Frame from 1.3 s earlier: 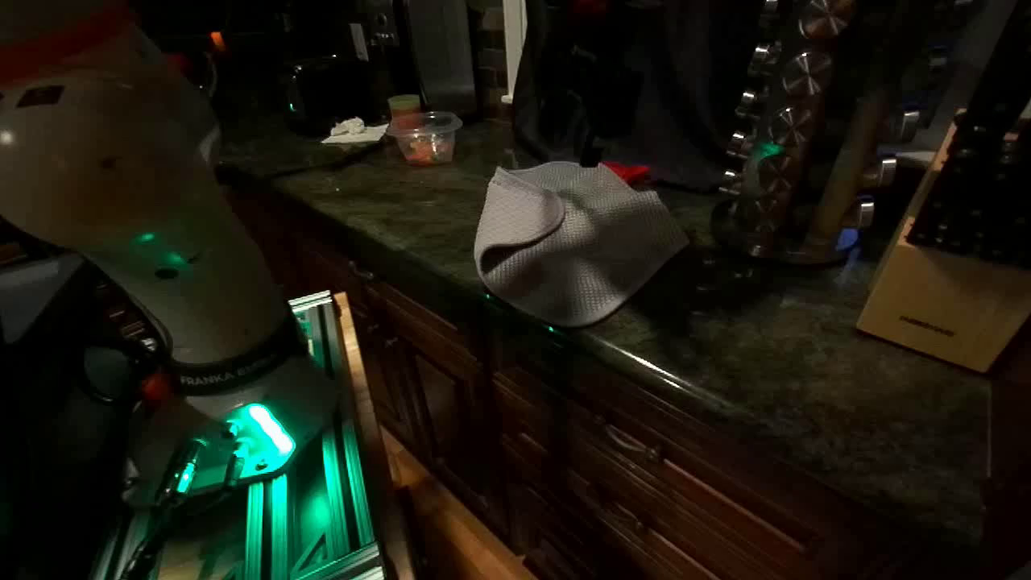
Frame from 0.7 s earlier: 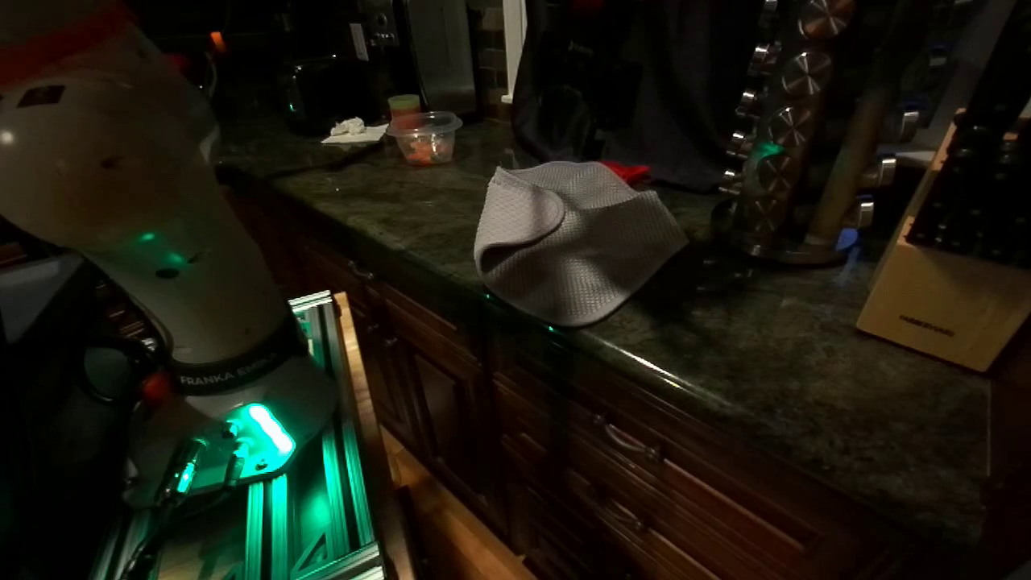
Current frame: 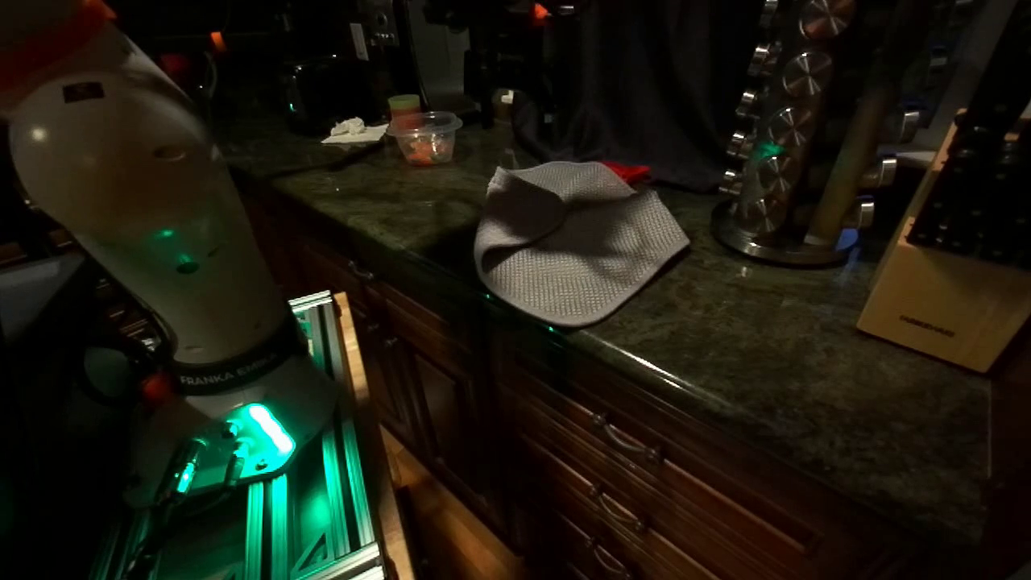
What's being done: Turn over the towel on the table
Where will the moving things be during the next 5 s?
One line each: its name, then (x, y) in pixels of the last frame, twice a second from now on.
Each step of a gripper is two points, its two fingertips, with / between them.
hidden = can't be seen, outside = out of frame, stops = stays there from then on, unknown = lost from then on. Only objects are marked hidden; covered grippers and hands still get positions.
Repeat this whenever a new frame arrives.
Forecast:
gray waffle towel: (574, 238) (574, 238) (574, 238) (574, 238) (574, 238) (574, 238) (574, 237) (566, 218) (549, 171) (553, 115) (551, 84)
black robot gripper: (482, 119)/(525, 126) (489, 139)/(539, 148) (495, 160)/(554, 170) (507, 176)/(560, 182) (520, 192)/(566, 194) (526, 194)/(560, 195) (524, 182)/(541, 183) (521, 119)/(531, 121) (519, 61)/(528, 63) outside outside

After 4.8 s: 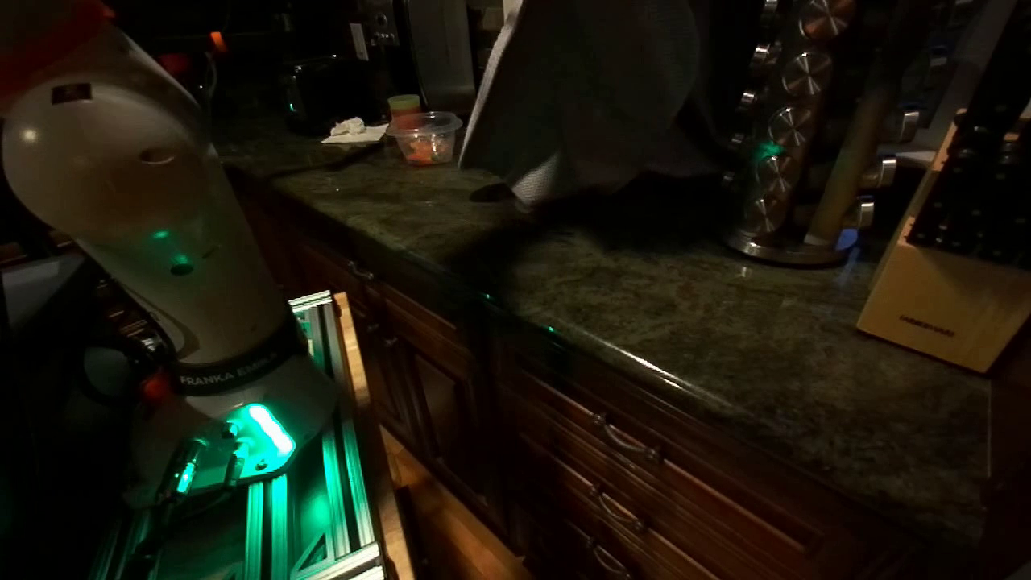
gray waffle towel: (577, 93) (522, 77) (487, 70) (478, 72) (483, 88) (491, 115) (487, 145) (482, 175) stops
black robot gripper: outside outside outside outside outside (488, 30)/(498, 32) (499, 96)/(509, 97) (510, 162)/(520, 163) (493, 132)/(522, 133) (474, 96)/(524, 96) (461, 69)/(525, 69)

